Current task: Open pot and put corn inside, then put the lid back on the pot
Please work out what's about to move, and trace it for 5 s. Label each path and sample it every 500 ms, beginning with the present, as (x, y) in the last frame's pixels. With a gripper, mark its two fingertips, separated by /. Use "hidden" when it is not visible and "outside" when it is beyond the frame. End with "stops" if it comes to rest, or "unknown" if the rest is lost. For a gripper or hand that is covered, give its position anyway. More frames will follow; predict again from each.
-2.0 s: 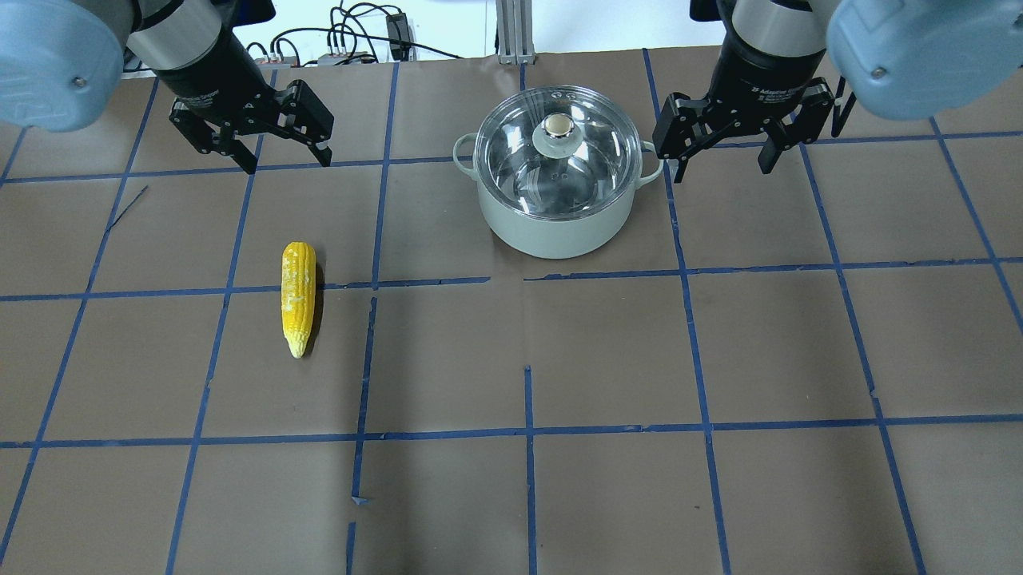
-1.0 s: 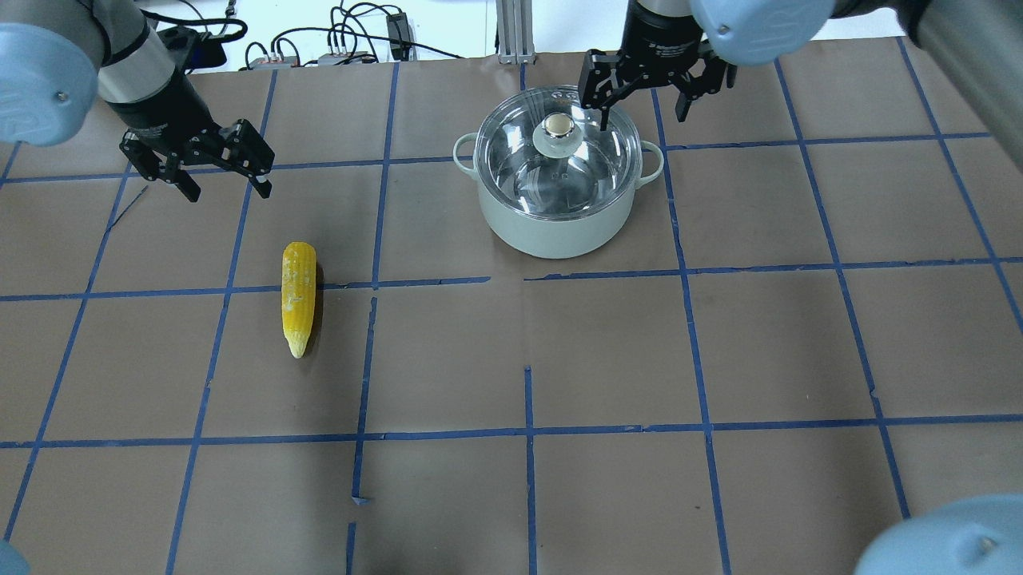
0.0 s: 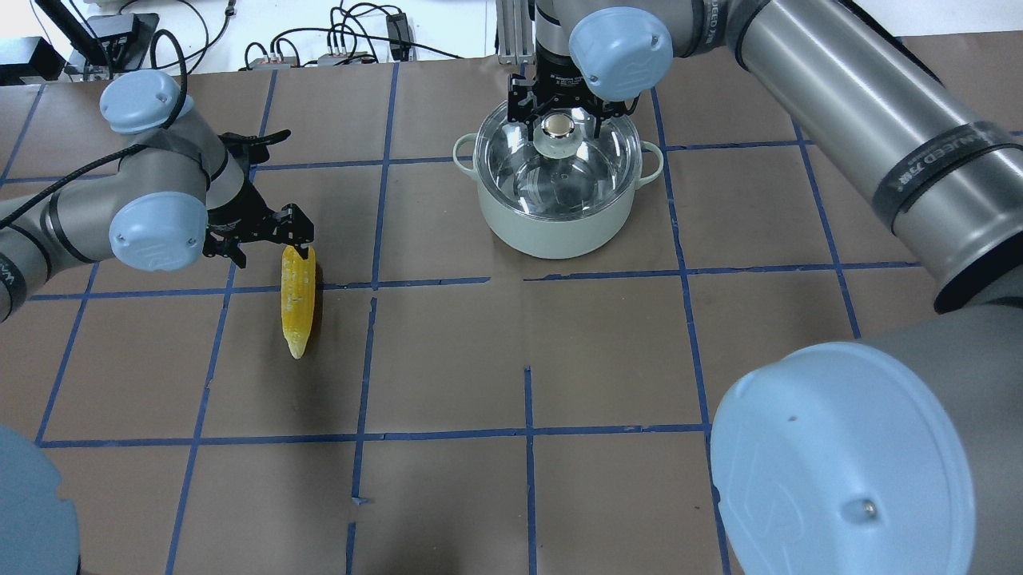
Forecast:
yellow corn cob: (297, 297) (297, 297) (297, 297) (295, 298) (301, 278) (331, 216) (396, 168) (470, 138) (524, 147) (540, 164) (543, 170)
glass pot lid: (558, 152) (559, 152) (567, 143) (628, 123) (740, 116) (799, 149) (813, 162) (814, 170) (812, 169) (813, 165) (794, 148)
robot's left gripper: (248, 261)/(304, 253) (252, 278)/(308, 269) (260, 288)/(316, 278) (268, 284)/(319, 275) (283, 264)/(304, 261) (317, 194)/(333, 192) (400, 129)/(416, 127) (474, 106)/(490, 104) (515, 120)/(529, 118) (519, 134)/(546, 130) (492, 124)/(551, 120)
robot's right gripper: (533, 139)/(591, 137) (537, 140)/(581, 140) (542, 127)/(576, 127) (596, 107)/(631, 103) (748, 97)/(782, 91) (793, 138)/(824, 131) (804, 151)/(835, 146) (803, 158)/(834, 153) (802, 156)/(833, 150) (801, 154)/(833, 148) (807, 133)/(839, 126)

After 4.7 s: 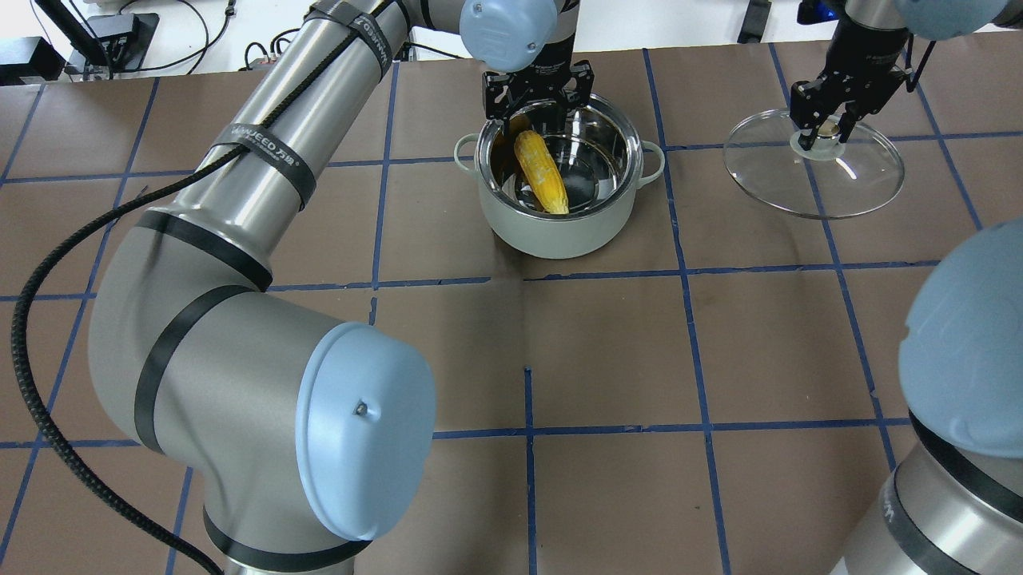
glass pot lid: (814, 163) (779, 137) (745, 111) (704, 101) (654, 112) (604, 126) (578, 140) (564, 150) stops
robot's left gripper: (507, 132)/(554, 125) (471, 116)/(531, 117) (405, 99)/(469, 107) (311, 136)/(383, 144) (276, 157)/(353, 162) (287, 182)/(361, 181) (283, 196)/(356, 195) (276, 190)/(349, 188) (274, 185)/(347, 182) stops
robot's right gripper: (803, 150)/(834, 144) (803, 107)/(837, 99) (747, 87)/(781, 80) (680, 79)/(715, 73) (612, 93)/(647, 89) (577, 117)/(611, 117) (559, 124)/(593, 126) (543, 137)/(577, 138) stops

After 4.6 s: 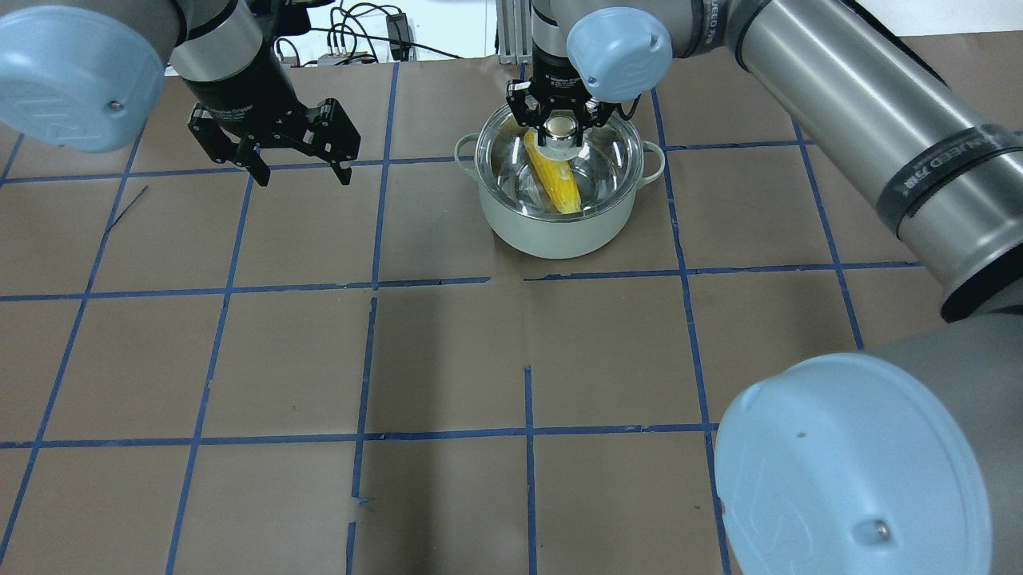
robot's right gripper: (542, 143)/(575, 145) (542, 139)/(575, 140) (541, 140)/(574, 141) (542, 139)/(575, 140) (543, 137)/(577, 139) (543, 135)/(576, 137) (541, 133)/(576, 135) (534, 124)/(588, 127) (570, 104)/(628, 104) (647, 127)/(718, 120) (689, 176)/(766, 161)

